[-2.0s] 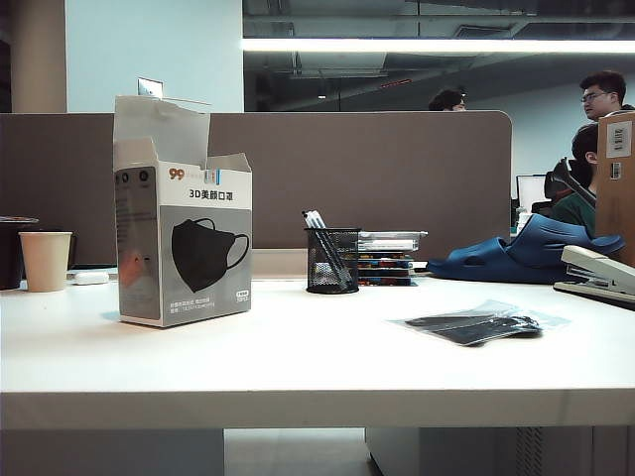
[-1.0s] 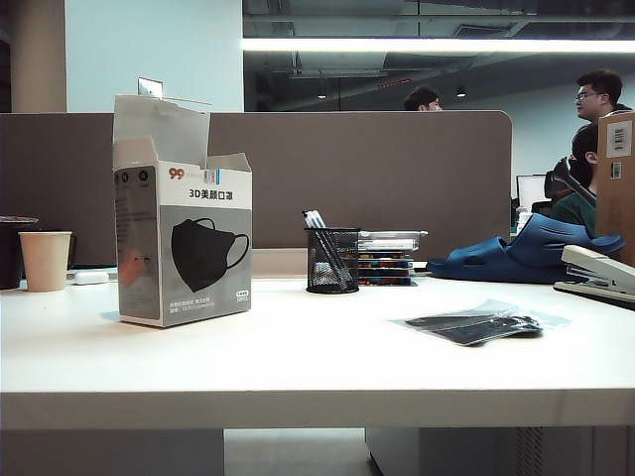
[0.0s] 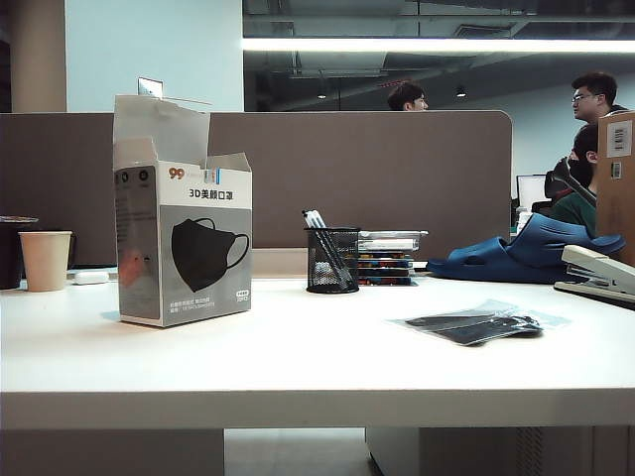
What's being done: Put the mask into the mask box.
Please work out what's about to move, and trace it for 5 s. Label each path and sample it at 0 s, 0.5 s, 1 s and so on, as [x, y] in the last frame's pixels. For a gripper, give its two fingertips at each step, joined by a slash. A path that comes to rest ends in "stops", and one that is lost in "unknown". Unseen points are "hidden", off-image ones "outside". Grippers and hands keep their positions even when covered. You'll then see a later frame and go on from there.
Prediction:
black mask in clear wrapper: [478, 324] [478, 324] [478, 324] [478, 323] [477, 319] [475, 316] [396, 218] [340, 161] [304, 126] [276, 103] [230, 71]
robot's left gripper: outside outside outside outside outside outside outside [71, 65]/[114, 64] [94, 100]/[135, 104] [114, 110]/[142, 113] [136, 116]/[138, 117]
robot's right gripper: outside [546, 56]/[613, 101] [468, 237]/[531, 243] [451, 303]/[511, 303] [459, 331]/[504, 327] [479, 328]/[481, 328] [407, 221]/[409, 221] [360, 158]/[361, 159] [302, 126]/[304, 128] [292, 114]/[294, 116] [253, 70]/[254, 72]

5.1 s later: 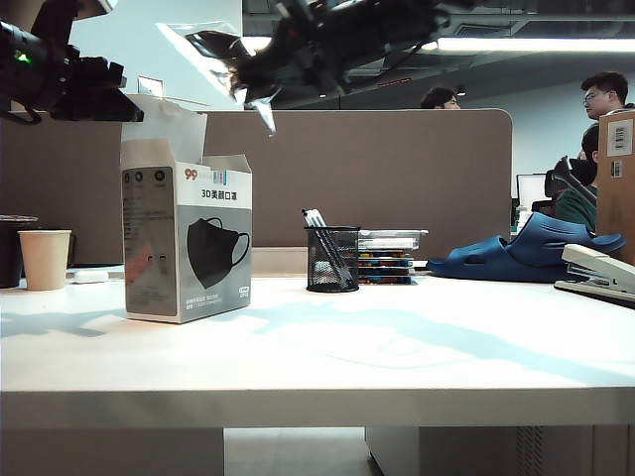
black mask in clear wrapper: [221, 65] [193, 88] [177, 105] [184, 132] [189, 132] [191, 136] [192, 137] [198, 132] hidden hidden hidden
grey and white mask box: [186, 224] [189, 224] [191, 224] [196, 224] [201, 223] [204, 224] [205, 224] [209, 224] [213, 224] stops
robot's left gripper: [142, 115]/[144, 115] [147, 117]/[149, 117] [153, 117]/[154, 116] [153, 113]/[154, 113] [153, 113]/[154, 113] [152, 113]/[154, 113] [153, 114]/[154, 113] [164, 113]/[166, 113] [165, 110]/[166, 109] [165, 107]/[167, 107] [155, 113]/[178, 100]
robot's right gripper: [240, 73]/[241, 74] [217, 87]/[219, 88] [200, 108]/[201, 109] [195, 150]/[197, 151] [188, 145]/[215, 155] [202, 127]/[227, 138] [207, 72]/[213, 75] [208, 81]/[208, 81] [215, 160]/[216, 161] [223, 68]/[224, 69] [284, 15]/[312, 30]

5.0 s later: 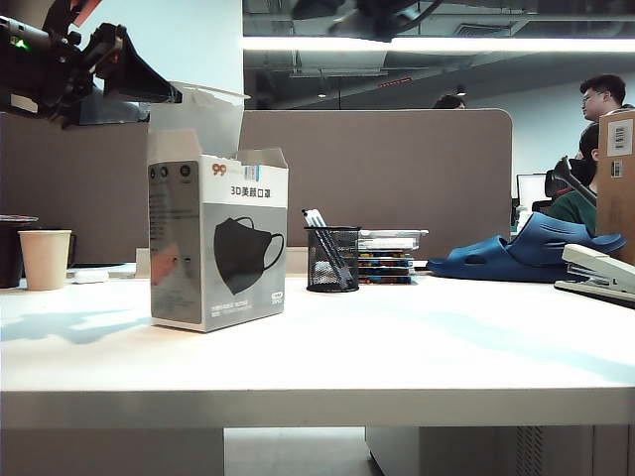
robot's left gripper: [152, 115]/[182, 98] [167, 109]/[194, 79] [173, 97]/[192, 62] outside outside outside outside outside outside outside outside
robot's right gripper: [294, 12]/[328, 29] outside outside outside outside outside outside outside outside outside outside

